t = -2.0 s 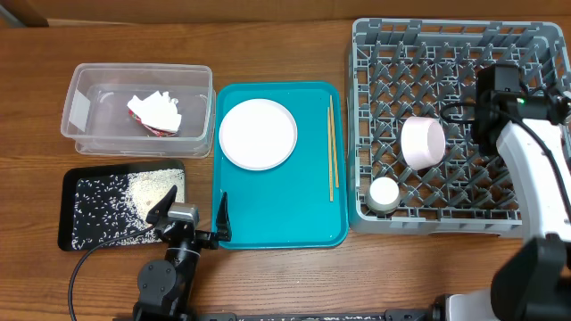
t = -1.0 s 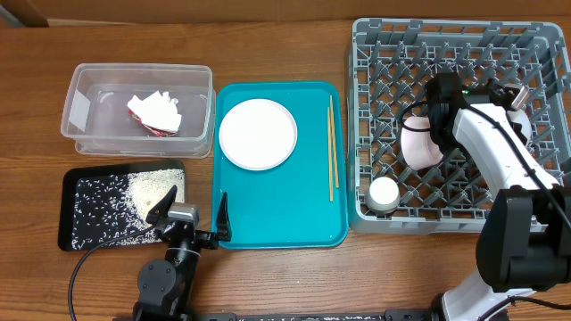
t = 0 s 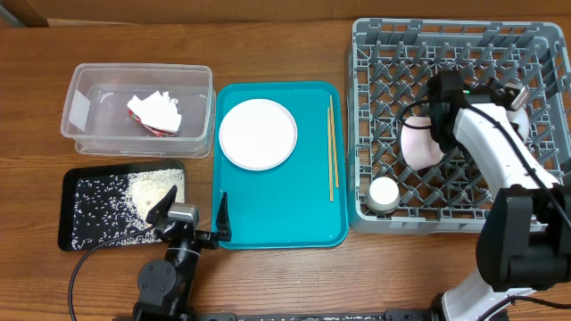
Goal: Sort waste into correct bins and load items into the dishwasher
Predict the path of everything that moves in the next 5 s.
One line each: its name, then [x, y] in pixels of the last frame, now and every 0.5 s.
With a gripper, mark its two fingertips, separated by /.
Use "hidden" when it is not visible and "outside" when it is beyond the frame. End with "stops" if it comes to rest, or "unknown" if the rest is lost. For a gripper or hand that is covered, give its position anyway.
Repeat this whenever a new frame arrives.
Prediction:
white bowl: [510, 124] hidden hidden [469, 139] stops
wooden chopstick: [330, 154] [330, 154] [330, 154] [330, 154] [346, 132] [362, 110] [378, 87] [372, 115] stops
wooden chopstick: [334, 142] [334, 142] [334, 142] [334, 142] [333, 142] [333, 142] [333, 142] [332, 142] [331, 142] [335, 131] [358, 78]
robot's right gripper: [515, 145]/[519, 146] [468, 130]/[481, 133] [330, 127]/[363, 130] [312, 166]/[332, 164] [322, 172]/[330, 171] [323, 155]/[323, 155] [377, 117]/[382, 116] [326, 135]/[347, 132] [327, 157]/[342, 155] [329, 167]/[329, 167] [348, 119]/[348, 119]

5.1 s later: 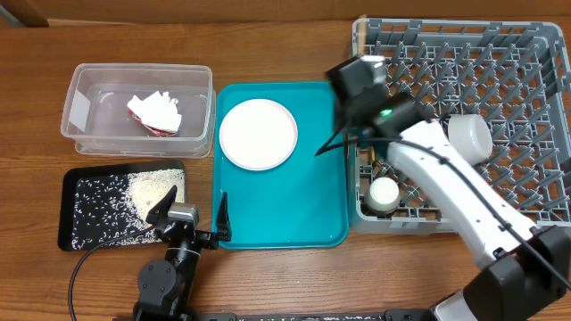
wooden chopstick: [362, 67] hidden [368, 105] [368, 105] [368, 105] [368, 105] [368, 105] hidden [368, 105] stops
pale pink plate: [258, 134] [258, 134] [258, 134] [255, 156] [345, 93] [419, 44] [426, 55] [432, 62] [428, 62] [429, 62] [430, 54]
robot's right gripper: [363, 109]/[363, 109] [356, 128]/[378, 126] [278, 141]/[301, 143] [298, 162]/[298, 162] [377, 92]/[377, 93] [465, 59]/[466, 59] [438, 71]/[460, 72] [403, 70]/[429, 70] [472, 64]/[495, 76] [452, 80]/[469, 90] [460, 84]/[460, 84]

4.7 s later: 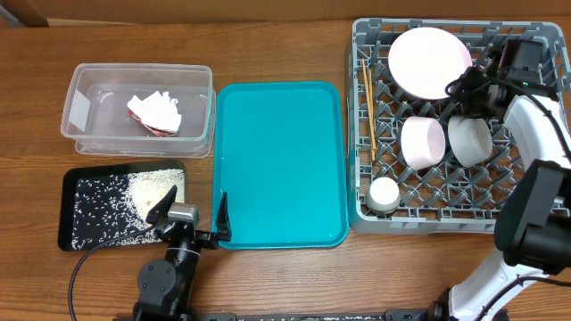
pale pink plate: [430, 62] [429, 49] [420, 41] [412, 65] [405, 82] stops
robot's right gripper: [455, 87]/[461, 91] [473, 71]/[473, 71] [462, 57]/[463, 57] [458, 67]/[458, 67] [407, 83]/[437, 82] [314, 137]/[368, 114] [347, 178]/[401, 149] [404, 170]/[454, 155] [402, 193]/[447, 183] [399, 187]/[442, 178] [399, 187]/[442, 178]

